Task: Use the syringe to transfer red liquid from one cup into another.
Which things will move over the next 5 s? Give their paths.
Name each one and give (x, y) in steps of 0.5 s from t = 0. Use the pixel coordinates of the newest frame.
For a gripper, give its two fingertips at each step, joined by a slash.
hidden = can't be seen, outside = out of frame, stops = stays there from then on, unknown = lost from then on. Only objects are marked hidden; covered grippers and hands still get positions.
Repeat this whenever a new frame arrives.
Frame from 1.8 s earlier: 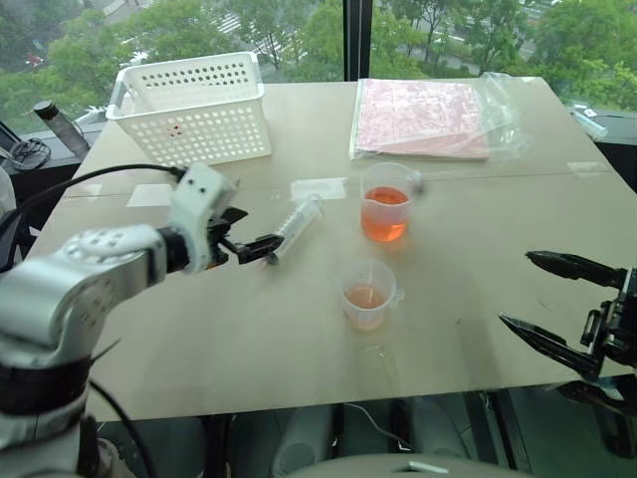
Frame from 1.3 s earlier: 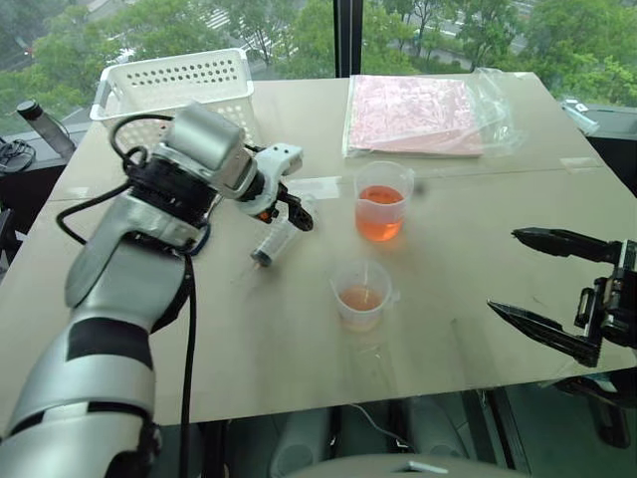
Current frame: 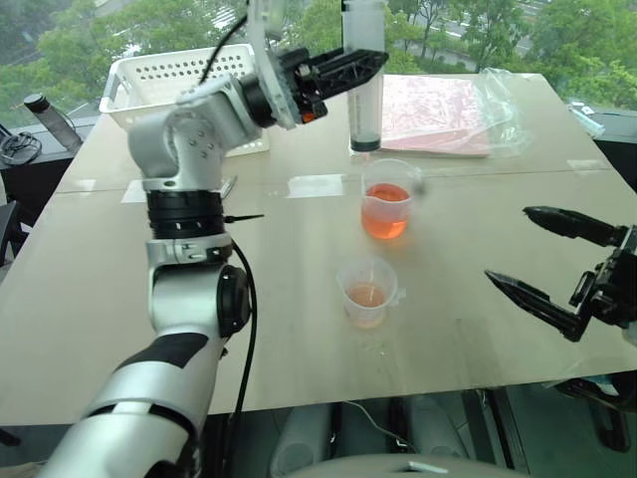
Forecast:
clear plastic syringe: (364, 68) (387, 117) (396, 155) (394, 163) (393, 165) (390, 167) (385, 167) (384, 164) (384, 163) stops
left gripper: (388, 56)/(358, 54) (407, 112)/(382, 99) (414, 158)/(393, 141) (413, 165)/(391, 149) (413, 169)/(391, 152) (411, 170)/(388, 154) (406, 168)/(383, 153) stops
right gripper: (485, 271)/(523, 210) (469, 184)/(522, 139) (432, 135)/(472, 111) (398, 131)/(410, 129) (397, 127)/(408, 125) (392, 126)/(403, 122) (386, 123)/(397, 119) (383, 116)/(394, 112) (383, 114)/(394, 110) (384, 113)/(396, 109) (403, 146)/(448, 106)

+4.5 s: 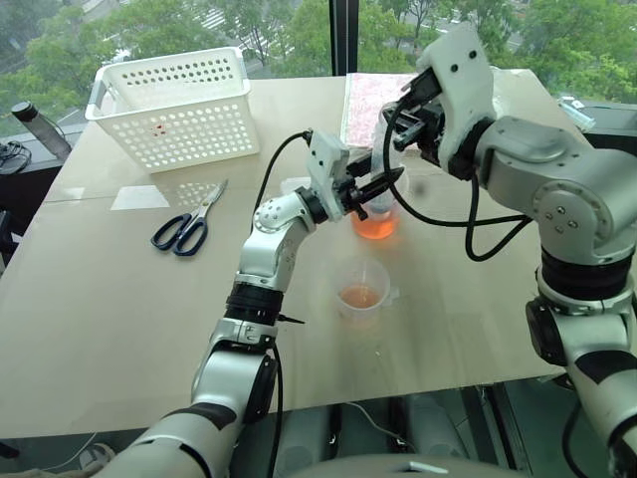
clear plastic syringe: (385, 161) (387, 159) (382, 147) (373, 122) (363, 94) (375, 175) (385, 235) (390, 248) (393, 253) (389, 257) (386, 253)
left gripper: (404, 167)/(382, 152) (406, 166)/(383, 150) (402, 153)/(377, 141) (393, 122)/(367, 116) (382, 87)/(354, 88) (391, 186)/(369, 168) (399, 257)/(381, 225) (403, 271)/(385, 238) (407, 276)/(389, 243) (406, 274)/(388, 244) (405, 264)/(386, 237)
right gripper: (384, 113)/(396, 109) (403, 146)/(448, 106) (471, 240)/(514, 190) (480, 257)/(524, 203) (475, 255)/(519, 198) (465, 284)/(502, 222) (464, 290)/(497, 225) (441, 254)/(469, 199) (395, 227)/(408, 202) (392, 229)/(397, 217) (390, 221)/(394, 210)

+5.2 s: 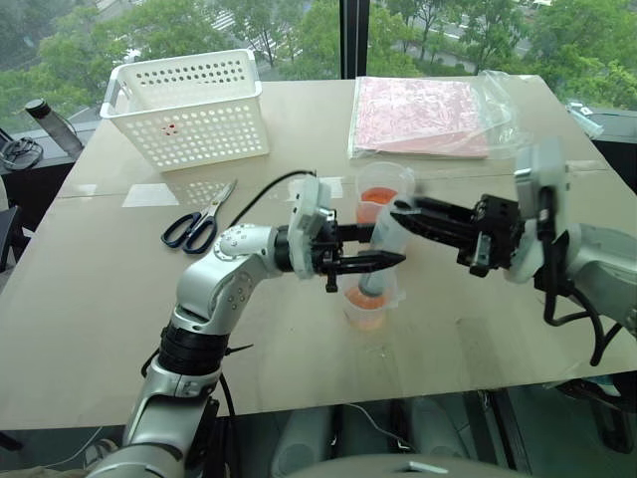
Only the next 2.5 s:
clear plastic syringe: (385, 247) (374, 175) (320, 159) (294, 219) stops
left gripper: (406, 258)/(386, 232) (396, 181)/(368, 166) (342, 155)/(316, 145) (317, 209)/(291, 197) (311, 211)/(279, 198) (275, 260)/(249, 239)
right gripper: (390, 213)/(394, 202) (427, 285)/(449, 218) (471, 330)/(498, 269) (477, 338)/(506, 274) (489, 335)/(520, 270) (543, 354)/(571, 287)

